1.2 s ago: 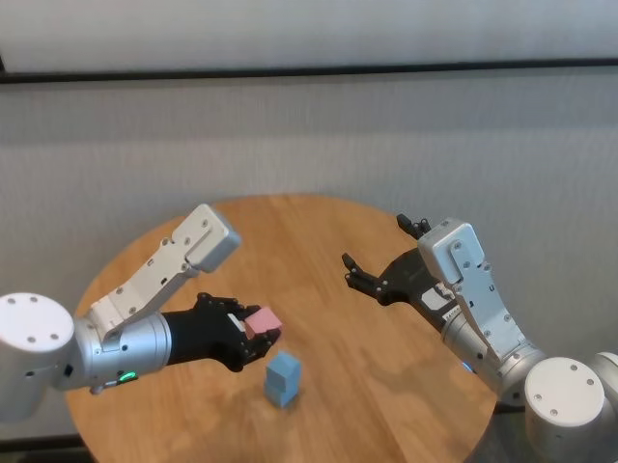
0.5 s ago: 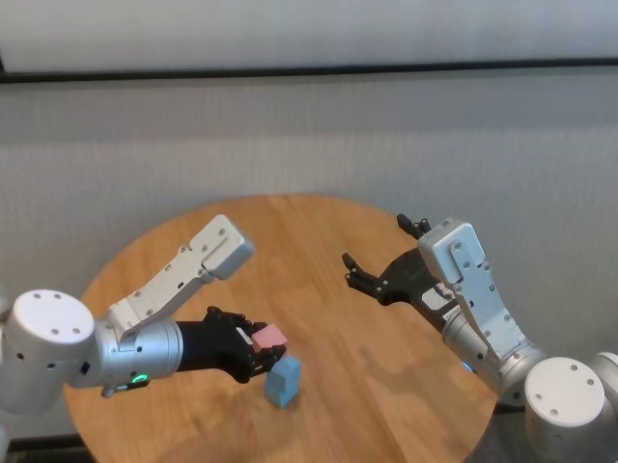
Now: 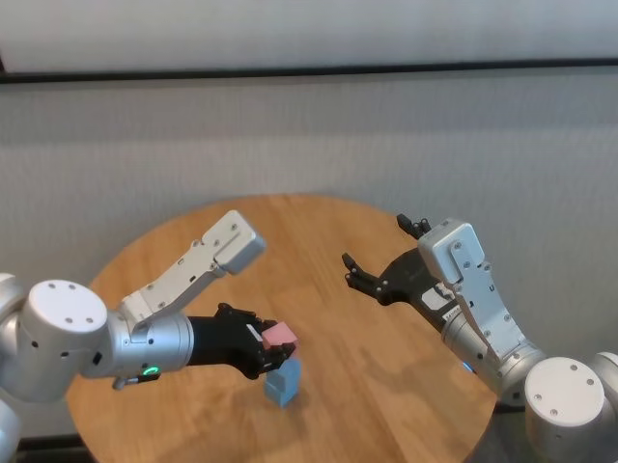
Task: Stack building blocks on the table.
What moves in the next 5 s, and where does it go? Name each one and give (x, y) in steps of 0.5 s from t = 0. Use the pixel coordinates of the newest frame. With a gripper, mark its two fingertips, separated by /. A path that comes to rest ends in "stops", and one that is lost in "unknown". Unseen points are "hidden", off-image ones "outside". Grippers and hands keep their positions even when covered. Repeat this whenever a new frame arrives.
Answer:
pink cube: (279, 340) (285, 348) (285, 352) (285, 354) (287, 357) (283, 356) stops
robot's left gripper: (280, 325)/(293, 342) (285, 330)/(298, 347) (285, 334)/(299, 352) (286, 337)/(300, 354) (285, 338)/(299, 355) (283, 337)/(297, 354) (282, 336)/(298, 356) (278, 330)/(303, 361) (273, 312)/(307, 352) (238, 238)/(284, 270) (167, 190)/(223, 213)

